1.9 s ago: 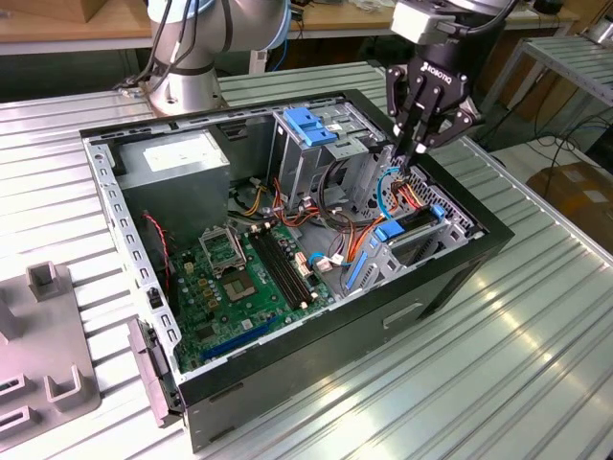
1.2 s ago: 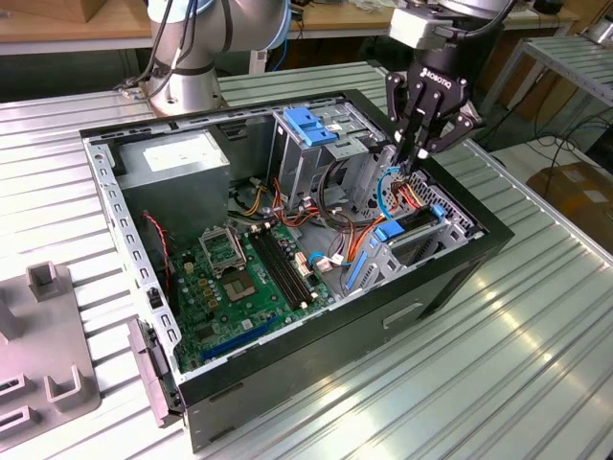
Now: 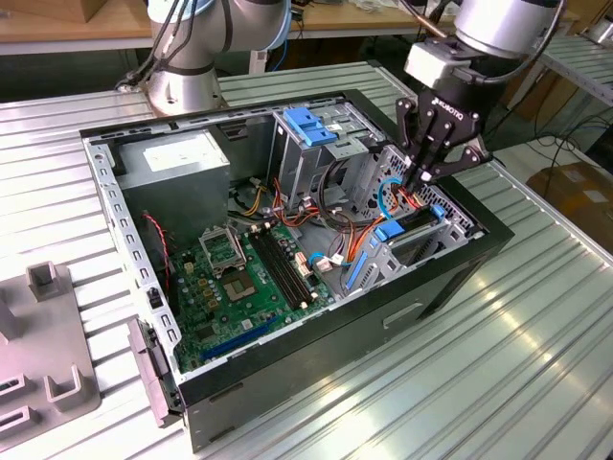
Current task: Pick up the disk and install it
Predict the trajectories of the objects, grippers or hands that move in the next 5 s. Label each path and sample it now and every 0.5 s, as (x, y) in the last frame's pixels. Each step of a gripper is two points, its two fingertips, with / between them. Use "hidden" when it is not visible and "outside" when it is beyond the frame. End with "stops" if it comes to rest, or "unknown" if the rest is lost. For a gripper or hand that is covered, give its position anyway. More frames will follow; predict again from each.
gripper: (410, 182)/(414, 185) (414, 190)/(417, 194) (414, 193)/(418, 196) (413, 194)/(416, 197) (412, 195)/(415, 198) (411, 196)/(415, 200) (412, 197)/(415, 201) (414, 202)/(418, 205) stops

